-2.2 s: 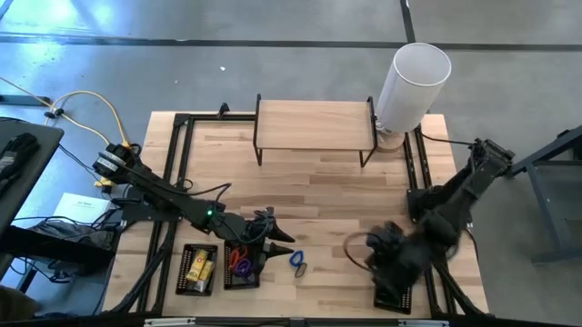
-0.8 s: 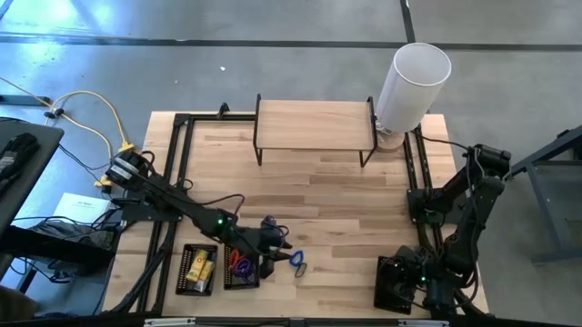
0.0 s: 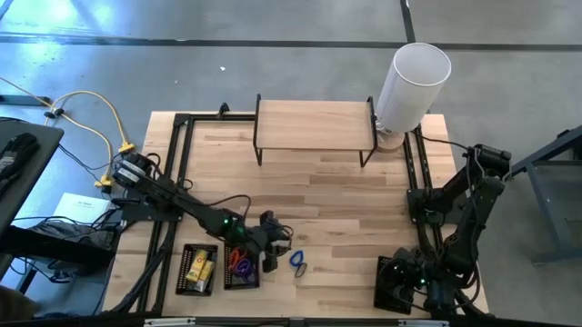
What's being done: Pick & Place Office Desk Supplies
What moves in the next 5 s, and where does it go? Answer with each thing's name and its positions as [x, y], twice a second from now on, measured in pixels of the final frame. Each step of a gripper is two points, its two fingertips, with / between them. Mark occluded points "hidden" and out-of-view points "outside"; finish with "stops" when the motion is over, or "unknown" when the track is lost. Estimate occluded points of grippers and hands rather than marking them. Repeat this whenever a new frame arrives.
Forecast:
robot's left gripper: [291, 241]/[291, 249] [299, 257]/[297, 266] [296, 247]/[297, 254] [295, 249]/[297, 258] [299, 249]/[300, 259] [296, 246]/[297, 255] [287, 250]/[288, 258] [286, 253]/[286, 253] [279, 248]/[280, 248] [234, 266]/[234, 267] [237, 258]/[237, 258]
robot's right gripper: [388, 287]/[392, 279] [384, 283]/[388, 276] [383, 283]/[387, 275] [383, 283]/[386, 275] [381, 282]/[385, 274] [381, 282]/[385, 274] [381, 282]/[384, 274] [380, 282]/[384, 274] stops

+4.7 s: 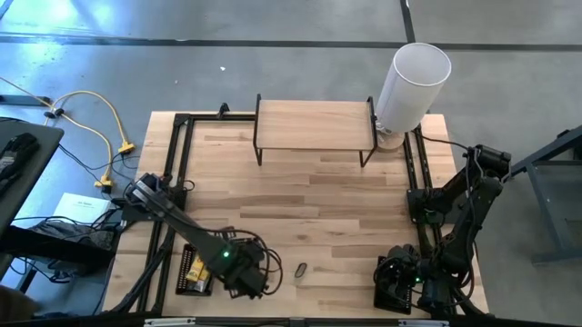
robot's left gripper: [237, 261]/[237, 261] [240, 260]/[240, 261] [239, 252]/[240, 254] [239, 253]/[239, 254] [243, 258]/[243, 260] [236, 253]/[237, 262] [229, 247]/[229, 257] [217, 241]/[214, 252] [212, 231]/[211, 243] [211, 239]/[209, 250] [206, 244]/[204, 256]
robot's right gripper: [380, 282]/[383, 274] [372, 280]/[376, 273] [360, 275]/[364, 267] [344, 270]/[347, 262] [334, 269]/[336, 261] [330, 278]/[328, 268] [315, 262]/[312, 250] [314, 262]/[311, 251] [311, 272]/[306, 263] [305, 270]/[299, 262] [305, 273]/[299, 265]

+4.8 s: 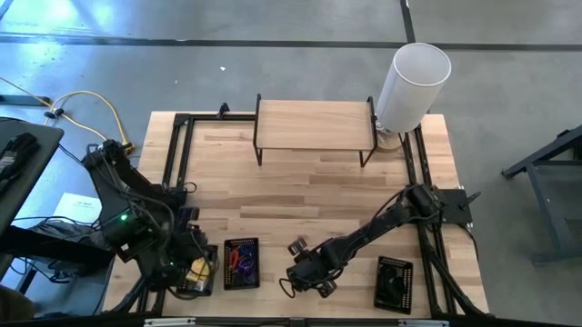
robot's left gripper: [208, 243]/[205, 255] [204, 247]/[201, 259] [202, 249]/[199, 261] [203, 247]/[201, 259] [203, 247]/[201, 259] [205, 246]/[203, 258] [207, 245]/[205, 257] [207, 245]/[205, 257] [209, 247]/[206, 259] [216, 234]/[214, 246] [224, 226]/[222, 237]
robot's right gripper: [306, 275]/[301, 267] [306, 274]/[300, 266] [304, 272]/[299, 263] [304, 271]/[300, 264] [306, 263]/[306, 263] [321, 253]/[321, 253] [364, 262]/[364, 262] [402, 287]/[402, 287] [396, 295]/[396, 295] [395, 299]/[399, 296] [394, 295]/[407, 286]

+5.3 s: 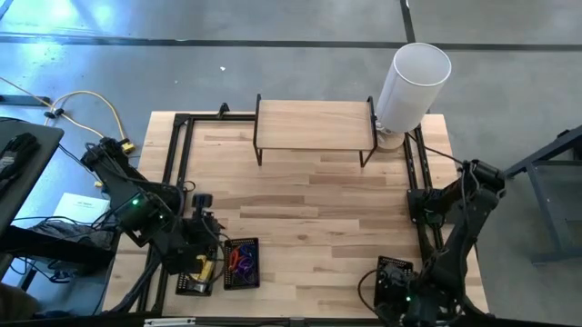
black mesh basket with dark supplies: [393, 285] [393, 285] [393, 285] [393, 285] [393, 285] [393, 285] [394, 284] [397, 279] [377, 239] [348, 176] [336, 141]
robot's left gripper: [226, 229]/[224, 241] [231, 239]/[232, 250] [255, 243]/[259, 254] [274, 249]/[278, 259] [276, 256]/[280, 267] [275, 264]/[278, 275] [277, 258]/[281, 269] [278, 257]/[281, 268] [277, 257]/[281, 268] [260, 240]/[263, 251] [254, 215]/[256, 225]
robot's right gripper: [383, 313]/[394, 302] [376, 309]/[384, 296] [391, 318]/[393, 301] outside/[394, 313] [397, 319]/[396, 303] [395, 319]/[393, 304] [395, 315]/[393, 304] [402, 301]/[402, 301] [383, 263]/[383, 263] [349, 206]/[349, 206] [325, 156]/[325, 156]

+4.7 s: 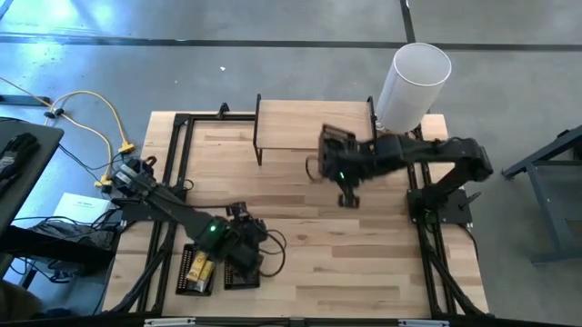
black mesh basket with dark supplies: [336, 151] [335, 135] [334, 119] [348, 124] [350, 125] stops
robot's left gripper: [255, 227]/[257, 237] [255, 208]/[256, 218] [251, 203]/[252, 213] [250, 201]/[251, 211] [253, 201]/[254, 211] [254, 201]/[255, 211] [254, 201]/[255, 211] [256, 201]/[257, 211] [235, 218]/[235, 228] [232, 252]/[235, 262] [235, 287]/[234, 299]
robot's right gripper: [337, 182]/[337, 182] [328, 148]/[328, 148] [333, 138]/[333, 138] [351, 147]/[351, 146] [354, 148]/[354, 148] [357, 149]/[357, 149] [358, 150]/[359, 143] [363, 148]/[365, 139] [371, 199]/[372, 192] [375, 236]/[373, 226] [368, 265]/[366, 255]

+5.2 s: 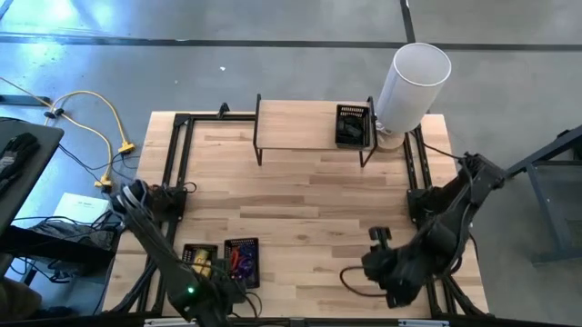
blue-handled scissors: [246, 258] [246, 258] [246, 258] [246, 258] [250, 250] [267, 212] hidden hidden hidden hidden hidden
black mesh basket with scissors: [242, 263] [242, 263] [242, 263] [242, 263] [246, 255] [261, 218] [275, 175] [280, 150] [280, 140] [280, 130] [278, 123]
red-handled scissors: [237, 258] [237, 258] [237, 258] [237, 258] [240, 250] [256, 212] hidden hidden hidden hidden hidden
purple-handled scissors: [244, 270] [244, 270] [244, 270] [244, 270] [248, 261] [264, 222] hidden hidden hidden hidden hidden
robot's left gripper: [235, 289]/[235, 300] [242, 282]/[242, 293] [243, 282]/[243, 292] [244, 284]/[244, 287] [249, 278]/[249, 278] [262, 249]/[262, 249] [280, 196]/[280, 196] [284, 165]/[284, 165] [276, 147]/[276, 147] stops
robot's right gripper: [369, 278]/[367, 267] [366, 289]/[364, 278] [366, 289]/[364, 278] [368, 292]/[366, 281] [365, 295]/[363, 283] [360, 284]/[359, 273] [357, 260]/[359, 250] [360, 237]/[364, 228] [358, 230]/[362, 221] stops

